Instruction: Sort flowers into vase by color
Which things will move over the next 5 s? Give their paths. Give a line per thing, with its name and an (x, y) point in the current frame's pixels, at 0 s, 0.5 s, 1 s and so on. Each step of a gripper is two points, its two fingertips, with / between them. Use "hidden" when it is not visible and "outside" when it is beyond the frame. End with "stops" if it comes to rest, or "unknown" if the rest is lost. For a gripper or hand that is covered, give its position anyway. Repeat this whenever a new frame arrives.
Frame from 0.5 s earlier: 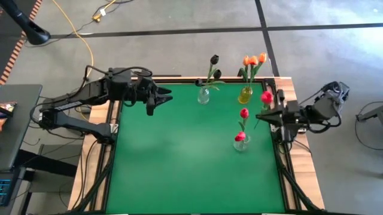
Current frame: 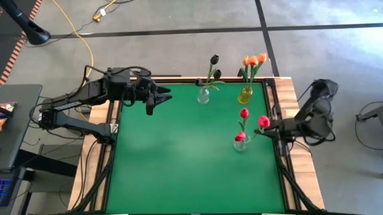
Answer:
red tulip: (261, 127) (258, 126) (255, 126) (253, 126) (250, 127) (247, 127) stops
robot's left gripper: (170, 91)/(172, 97) (170, 91)/(172, 96) (170, 91)/(172, 97) (170, 92)/(172, 98) (171, 93)/(172, 99) (170, 94)/(172, 100) (169, 96)/(170, 103) (171, 100)/(171, 108) (159, 94)/(160, 102) (144, 91)/(146, 97) (146, 96)/(147, 101)
robot's right gripper: (256, 131)/(256, 131) (251, 134)/(251, 134) (249, 132)/(249, 131) (248, 131)/(248, 130) (248, 132)/(248, 130) (249, 133)/(249, 127) (255, 131)/(255, 124) (260, 107)/(260, 102) (248, 100)/(248, 100) (243, 93)/(243, 93) (252, 99)/(252, 99)

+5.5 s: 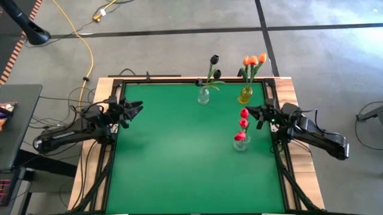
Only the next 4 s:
robot's left gripper: (143, 103)/(144, 107) (146, 109)/(146, 113) (149, 113)/(149, 118) stops
robot's right gripper: (245, 108)/(245, 108) (240, 113)/(240, 113) stops

